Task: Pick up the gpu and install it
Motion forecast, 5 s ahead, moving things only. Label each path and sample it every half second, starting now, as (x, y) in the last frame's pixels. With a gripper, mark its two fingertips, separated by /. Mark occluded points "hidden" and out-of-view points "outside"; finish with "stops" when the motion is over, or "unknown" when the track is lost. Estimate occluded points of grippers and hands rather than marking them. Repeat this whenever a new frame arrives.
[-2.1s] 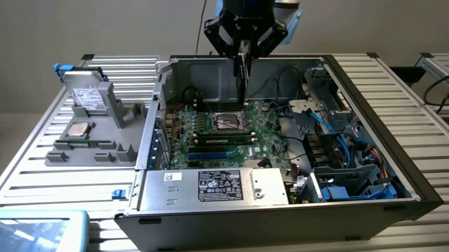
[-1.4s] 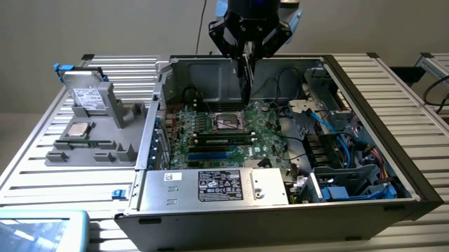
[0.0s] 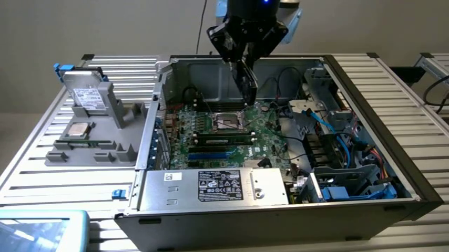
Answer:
green graphics card: (243, 76) (241, 76) (240, 75) (238, 75) (236, 75) (235, 75) (233, 74) (232, 74) stops
gripper: (245, 73)/(236, 74) (244, 73)/(235, 75) (243, 73)/(234, 75) (241, 73)/(234, 76) (240, 74)/(233, 77) (239, 74)/(233, 78) (238, 75)/(232, 79) (237, 75)/(232, 80) stops

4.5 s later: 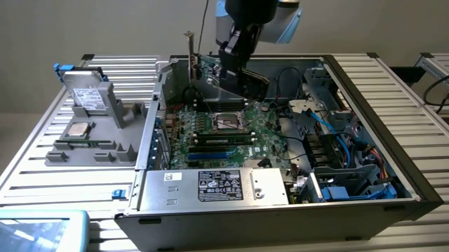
green graphics card: (229, 76) (229, 76) (228, 78) (228, 79) (229, 81) (229, 83) (229, 85) (229, 87) (229, 89) (228, 91) (228, 92)
gripper: (236, 76)/(232, 81) (235, 77)/(232, 82) (235, 77)/(232, 83) (235, 78)/(233, 84) (236, 79)/(235, 84) (237, 80)/(237, 86) (238, 82)/(238, 88) (238, 82)/(238, 88) (237, 84)/(238, 90) (236, 87)/(237, 93) (236, 87)/(237, 93)

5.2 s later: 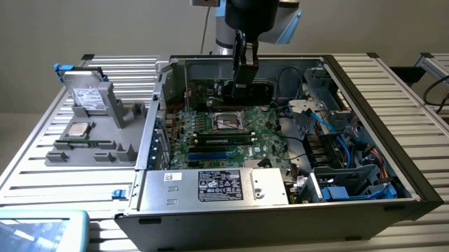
green graphics card: (228, 93) (227, 95) (226, 97) (225, 100) (224, 104) (222, 108) (220, 112) (217, 118) (215, 123) (213, 128) (212, 132)
gripper: (237, 89)/(237, 94) (237, 90)/(237, 96) (234, 93)/(235, 99) (234, 96)/(234, 102) (233, 100)/(234, 105) (231, 103)/(232, 109) (228, 108)/(229, 114) (225, 113)/(226, 119) (224, 119)/(224, 125) (222, 124)/(222, 131) (221, 127)/(221, 134)

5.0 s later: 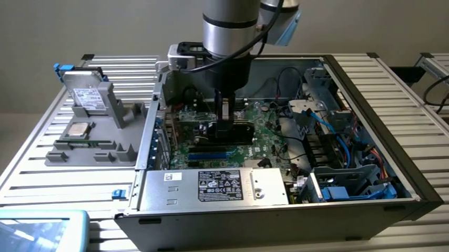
green graphics card: (212, 132) (211, 134) (210, 136) (208, 137) (206, 139) (204, 140) stops
gripper: (221, 127)/(221, 134) (220, 130)/(220, 136) (218, 131)/(218, 138) (217, 133)/(217, 140) (215, 135)/(215, 142) (214, 136)/(214, 143) (213, 136)/(213, 143) stops

